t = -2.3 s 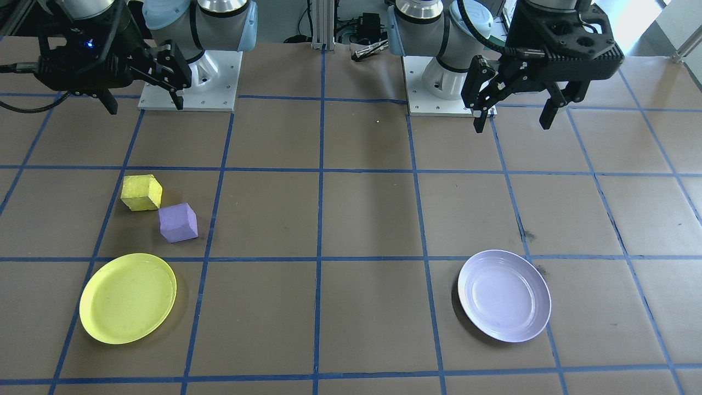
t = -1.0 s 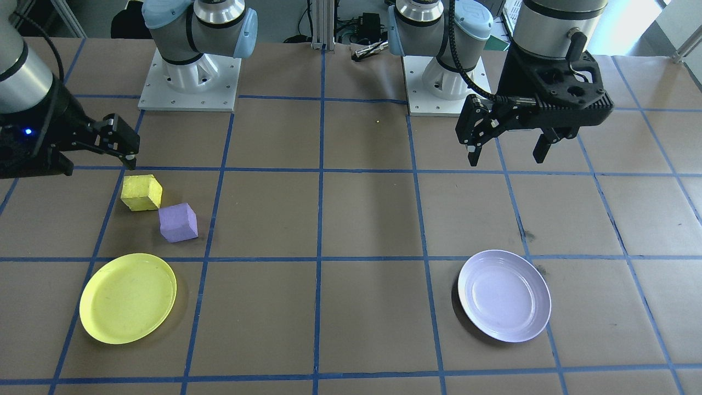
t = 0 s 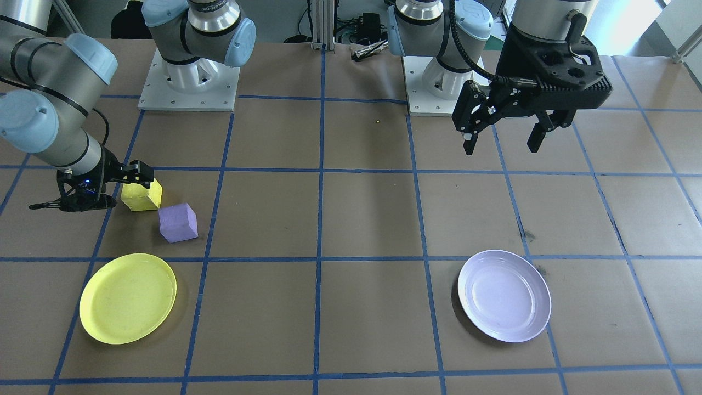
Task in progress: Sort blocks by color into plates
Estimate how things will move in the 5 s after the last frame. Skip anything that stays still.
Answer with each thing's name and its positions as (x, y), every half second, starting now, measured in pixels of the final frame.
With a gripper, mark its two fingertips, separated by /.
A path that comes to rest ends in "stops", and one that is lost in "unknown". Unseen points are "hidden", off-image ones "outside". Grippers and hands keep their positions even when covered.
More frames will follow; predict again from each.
yellow block: (142, 192) (135, 196) (129, 210) (126, 249) (122, 289) (122, 297) stops
purple block: (178, 222) (178, 222) (178, 222) (178, 222) (178, 222) (178, 222) (178, 222) (194, 220) (238, 214) (282, 209) (312, 211)
left gripper: (107, 206)/(148, 185) (110, 211)/(146, 191) (110, 228)/(144, 206) (104, 276)/(141, 246) (99, 324)/(139, 287) (119, 303)/(157, 268) (146, 266)/(181, 236) (178, 239)/(212, 215) (221, 227)/(257, 211) (263, 215)/(302, 207) (283, 212)/(327, 207)
right gripper: (468, 154)/(533, 151) (466, 159)/(531, 157) (465, 163)/(528, 161) (464, 166)/(528, 164) (464, 170)/(527, 167) (463, 172)/(526, 169) (462, 173)/(525, 171) (462, 175)/(524, 173) (462, 178)/(525, 175) (463, 180)/(525, 177) (466, 183)/(528, 179)

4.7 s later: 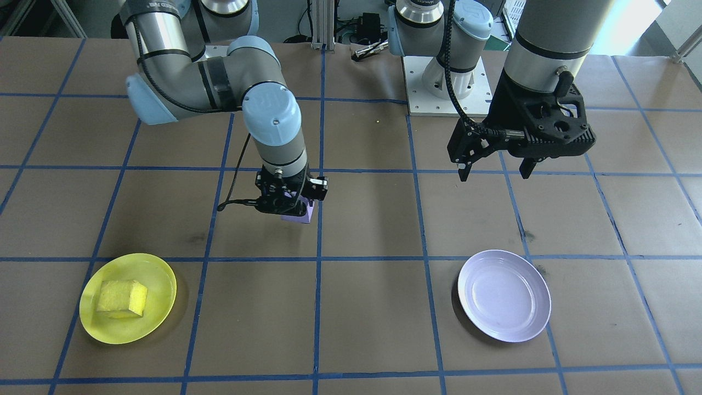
purple block: (297, 207) (320, 213) (342, 220) (358, 224) (358, 224) (358, 224) (358, 224) (358, 224) (358, 226) (358, 228) (358, 231)
left gripper: (278, 211)/(317, 205) (286, 213)/(332, 208) (294, 216)/(346, 211) (284, 207)/(341, 204) (231, 173)/(289, 174) (179, 139)/(238, 144) (145, 117)/(204, 125) stops
right gripper: (463, 181)/(525, 178) (467, 183)/(529, 180) (471, 186)/(533, 183) (461, 191)/(522, 188) (419, 201)/(475, 202) (376, 211)/(429, 215) (348, 219)/(396, 226) (345, 225)/(387, 232) (344, 229)/(381, 235) (344, 232)/(377, 238) (343, 236)/(373, 240)

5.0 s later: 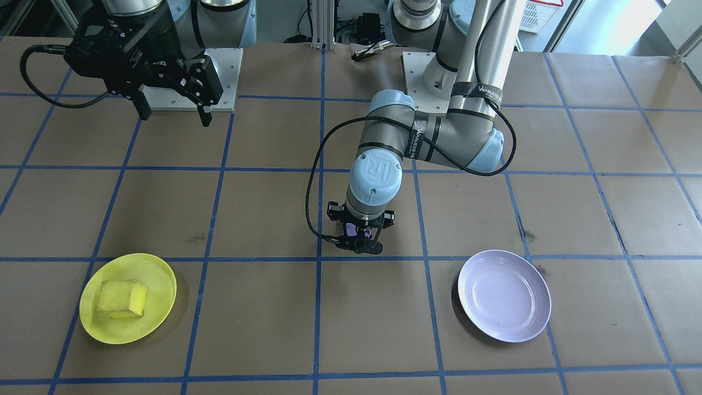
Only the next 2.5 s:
purple block: (358, 232) (418, 243) (479, 254) (496, 269) (501, 285) (507, 301)
right gripper: (343, 236)/(373, 240) (404, 244)/(439, 253) (465, 253)/(506, 265) (489, 263)/(530, 280) (502, 273)/(544, 296) (516, 284)/(557, 312)

